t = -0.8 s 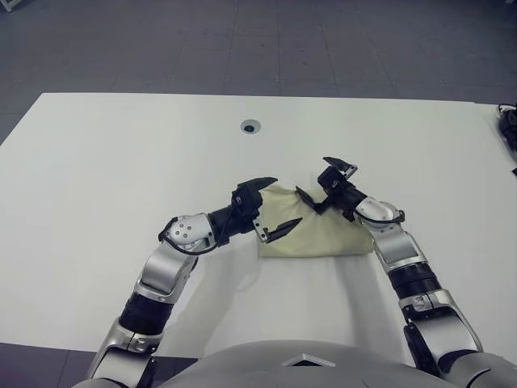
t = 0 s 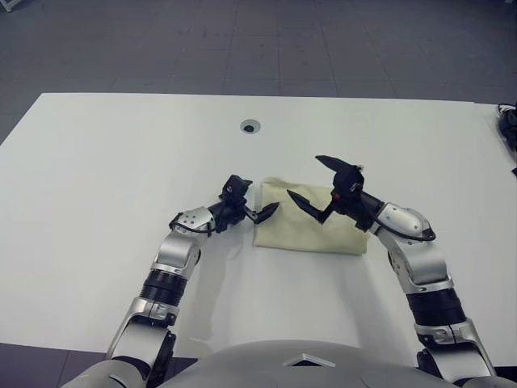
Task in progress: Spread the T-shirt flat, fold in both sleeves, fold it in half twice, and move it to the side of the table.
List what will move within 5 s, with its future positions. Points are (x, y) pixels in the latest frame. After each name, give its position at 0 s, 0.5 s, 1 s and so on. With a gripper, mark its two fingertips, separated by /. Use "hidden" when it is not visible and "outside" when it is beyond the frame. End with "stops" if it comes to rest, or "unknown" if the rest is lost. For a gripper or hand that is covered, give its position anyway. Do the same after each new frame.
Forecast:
pale yellow folded T-shirt: (311, 217) (335, 203) (359, 189) (383, 183) (406, 189) (429, 195) (434, 196) stops
left gripper: (253, 182)/(279, 203) (244, 161)/(273, 178) (234, 141)/(266, 153) (223, 124)/(258, 132) (208, 112)/(247, 118) (194, 99)/(237, 103) (185, 98)/(235, 104) (178, 98)/(235, 108) (167, 102)/(228, 111) (169, 117)/(227, 124) (170, 124)/(228, 131)
right gripper: (287, 190)/(315, 157) (305, 179)/(337, 155) (324, 168)/(360, 154) (345, 156)/(385, 149) (370, 142)/(414, 140) (396, 127)/(443, 130) (393, 118)/(448, 119) (384, 110)/(448, 108) (375, 111)/(445, 106) (355, 127)/(423, 117) (348, 142)/(410, 132)

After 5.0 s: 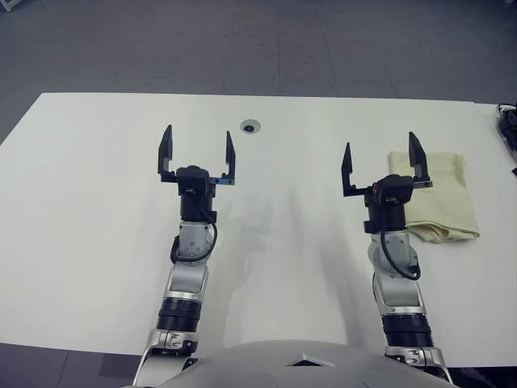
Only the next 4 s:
left gripper: (170, 124)/(228, 131) (179, 127)/(233, 134) (187, 129)/(237, 136) (189, 129)/(238, 137) (193, 125)/(244, 135) (190, 125)/(242, 136) (191, 129)/(244, 141) (188, 129)/(243, 142) (187, 129)/(242, 142)
right gripper: (348, 142)/(410, 132) (341, 138)/(402, 127) (337, 135)/(396, 124) (342, 137)/(403, 126) (344, 138)/(406, 127) (339, 138)/(401, 126) (331, 139)/(391, 125) (325, 138)/(385, 122) (324, 139)/(383, 124)

